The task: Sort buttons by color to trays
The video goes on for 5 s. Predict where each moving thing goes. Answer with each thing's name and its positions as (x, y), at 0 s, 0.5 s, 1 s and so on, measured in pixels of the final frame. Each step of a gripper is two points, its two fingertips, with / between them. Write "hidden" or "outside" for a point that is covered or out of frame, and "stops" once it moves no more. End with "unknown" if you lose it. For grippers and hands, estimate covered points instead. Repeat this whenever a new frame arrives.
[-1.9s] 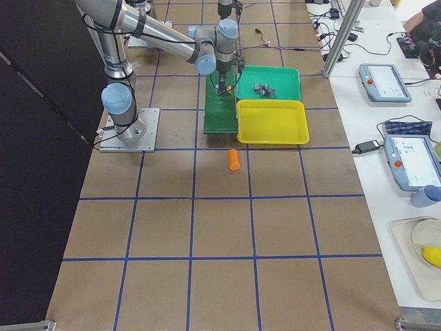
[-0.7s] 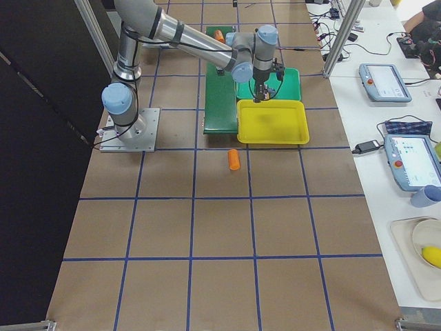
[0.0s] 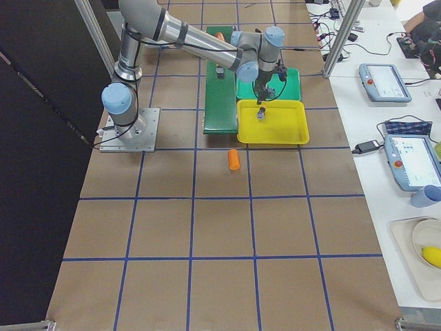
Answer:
yellow push button with dark base: (220, 72) (220, 74) (220, 76) (220, 79) (220, 82) (220, 84) (220, 85) (227, 86) (234, 87) (241, 90) (252, 110)
orange cylinder with white print: (220, 39) (220, 42) (220, 44) (220, 46) hidden hidden hidden hidden hidden (220, 59) hidden
robot's right gripper: (256, 92)/(259, 104) (236, 84)/(241, 96) (229, 83)/(234, 95) (221, 85)/(232, 96) (217, 90)/(233, 96) (214, 90)/(231, 94) (214, 86)/(230, 89) (215, 88)/(229, 91) (220, 90)/(227, 91) (239, 91)/(247, 92) (248, 111)/(256, 113)

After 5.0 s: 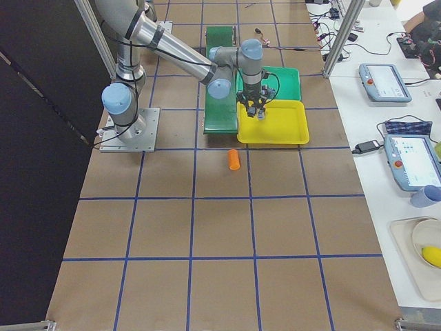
yellow push button with dark base: (252, 110) (252, 116) (252, 121) stops
orange cylinder with white print: hidden hidden (220, 67) (220, 69) (220, 72) (220, 74) (220, 77) (220, 79) (220, 81) (220, 84) (220, 86)
robot's right gripper: (248, 111)/(256, 113) (245, 105)/(261, 111) (244, 69)/(256, 79) (240, 45)/(245, 57) (232, 39)/(232, 52) stops

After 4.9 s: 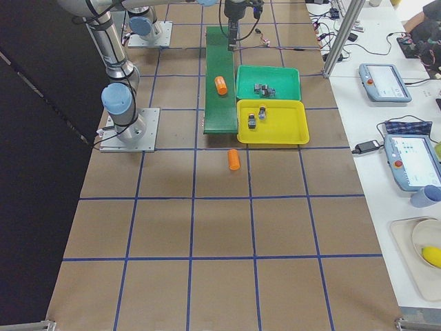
orange cylinder with white print: (220, 85) (220, 88) (220, 90) (220, 93) (220, 96) (221, 98) (221, 101) (221, 104) (221, 106) (221, 109) (221, 111)

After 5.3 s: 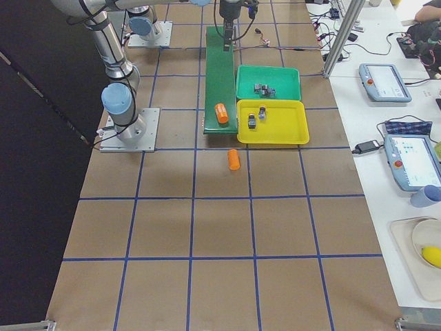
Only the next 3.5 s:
orange cylinder with white print: (221, 113) (221, 116) (221, 119) (221, 122) (222, 125) (220, 137) (217, 154) (211, 160)

